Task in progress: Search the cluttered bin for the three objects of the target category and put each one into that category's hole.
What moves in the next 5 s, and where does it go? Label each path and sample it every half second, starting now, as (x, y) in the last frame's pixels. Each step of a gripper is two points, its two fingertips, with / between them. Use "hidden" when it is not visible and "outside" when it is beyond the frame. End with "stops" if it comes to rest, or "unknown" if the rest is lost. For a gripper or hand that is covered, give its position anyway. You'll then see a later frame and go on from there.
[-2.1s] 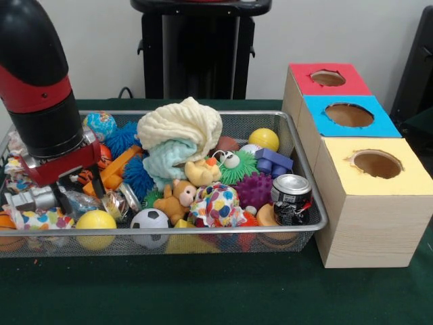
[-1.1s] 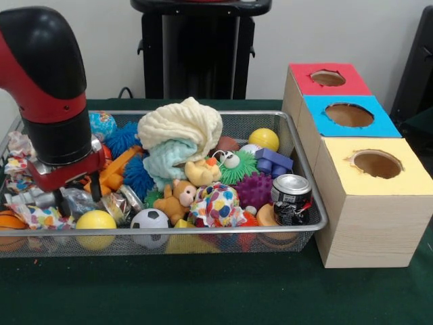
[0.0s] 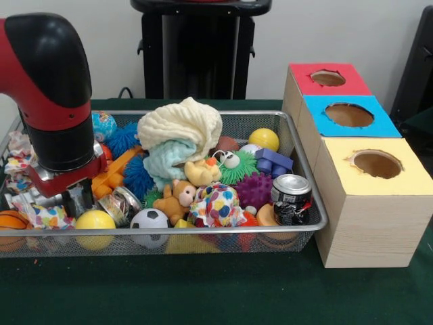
crushed clear plastic bottle: (78, 201) (81, 192) (76, 158) (73, 148) (89, 134) (117, 111) (152, 100) (192, 97) (229, 96) (264, 79) (300, 55)
gripper: (82, 213)/(75, 217) (84, 208)/(78, 212) (77, 174)/(72, 176) (72, 152)/(67, 154) (79, 148)/(75, 151) (107, 123)/(103, 126) (138, 99)/(135, 103) (177, 94)/(174, 97) (222, 102)/(219, 105) (265, 81)/(262, 85) (300, 57)/(297, 60)

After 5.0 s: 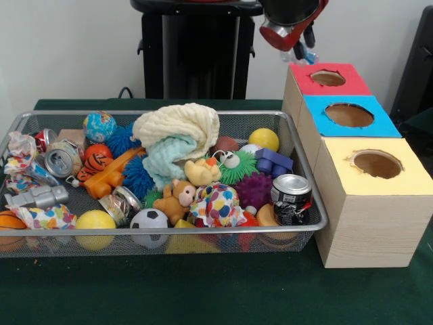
crushed clear plastic bottle: (300, 55) (314, 54) (321, 72) (331, 85) (343, 91) (351, 105) (350, 112) hidden hidden hidden hidden
gripper: (306, 54)/(303, 57) (322, 49)/(319, 52) (327, 71)/(324, 74) (337, 85)/(334, 88) (352, 87)/(349, 90) (358, 103)/(354, 106) (359, 108)/(352, 115) (361, 105)/(343, 121) (361, 103)/(342, 119) (346, 92)/(327, 108) (316, 95)/(297, 110)

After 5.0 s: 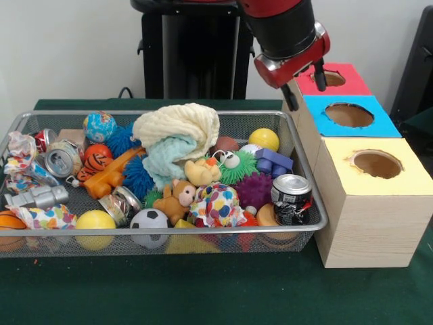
gripper: (316, 95)/(297, 110) (280, 106)/(259, 119) (241, 119)/(218, 131) (201, 131)/(177, 142) (161, 145)/(135, 155) (122, 156)/(94, 165) (82, 165)/(53, 173) (58, 167)/(31, 174) (53, 170)/(27, 178) (54, 174)/(30, 183) (57, 186)/(33, 195)

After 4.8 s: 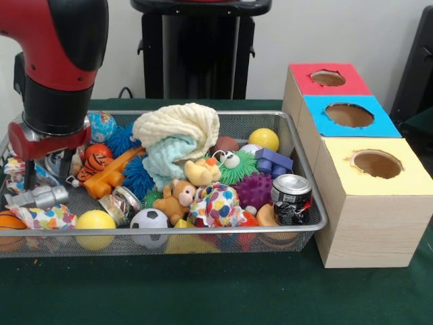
gripper: (56, 182)/(32, 191) (62, 186)/(39, 196) (59, 170)/(38, 180) (36, 167)/(13, 177) (23, 169)/outside (30, 173)/(7, 182) (37, 167)/(14, 177) (41, 164)/(19, 174) (52, 172)/(31, 182) (54, 174)/(33, 184) (52, 181)/(31, 191)

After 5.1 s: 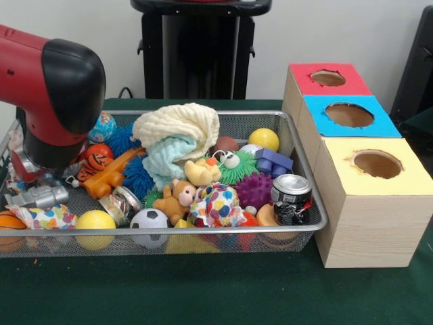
crushed clear plastic bottle: (44, 177) (39, 177) (39, 177) hidden hidden (35, 178) (32, 176) (32, 176) (33, 177) (37, 174) (46, 160)
crumpled polka-dot paper: (20, 165) (19, 169) (19, 169) (19, 170) (19, 170) (19, 169) (18, 166) (19, 167) (20, 166) (24, 162) (34, 148)
crushed silver can: (66, 161) (67, 162) (67, 162) (67, 161) (67, 162) (66, 164) (65, 164) (64, 166) (64, 168) (65, 167) (74, 156)
gripper: (50, 184)/(31, 193) (35, 193)/(35, 193) (37, 193)/(37, 193) (56, 190)/(34, 200) (55, 190)/(33, 200) (41, 180)/(19, 189) (36, 175)/(14, 183) (37, 175)/(14, 184) (37, 178)/(18, 185) (35, 177)/(33, 178) (38, 168)/(36, 169)

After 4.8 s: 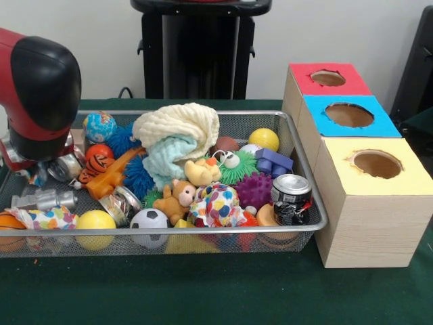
crushed clear plastic bottle: (39, 171) (58, 144) (73, 128) (91, 130) (117, 141) (155, 144) (191, 145) (221, 134) (258, 112) (277, 112) (286, 121)
crumpled polka-dot paper: (26, 158) (47, 133) (62, 117) (79, 118) (103, 130) (141, 135) (173, 137) (195, 130) (235, 114) (264, 115) (274, 124)
crushed silver can: (66, 166) (86, 142) (55, 163) (44, 173) stops
cream cloth: (177, 131) (177, 131) (176, 131) (176, 131) (177, 130) (184, 130) stops
gripper: (35, 174)/(34, 175) (52, 148)/(50, 149) (71, 127)/(69, 128) (89, 136)/(87, 136) (111, 151)/(109, 152) (154, 150)/(152, 151) (189, 155)/(187, 156) (221, 143)/(219, 144) (259, 121)/(257, 123) (285, 120)/(282, 121) (286, 125)/(284, 126)

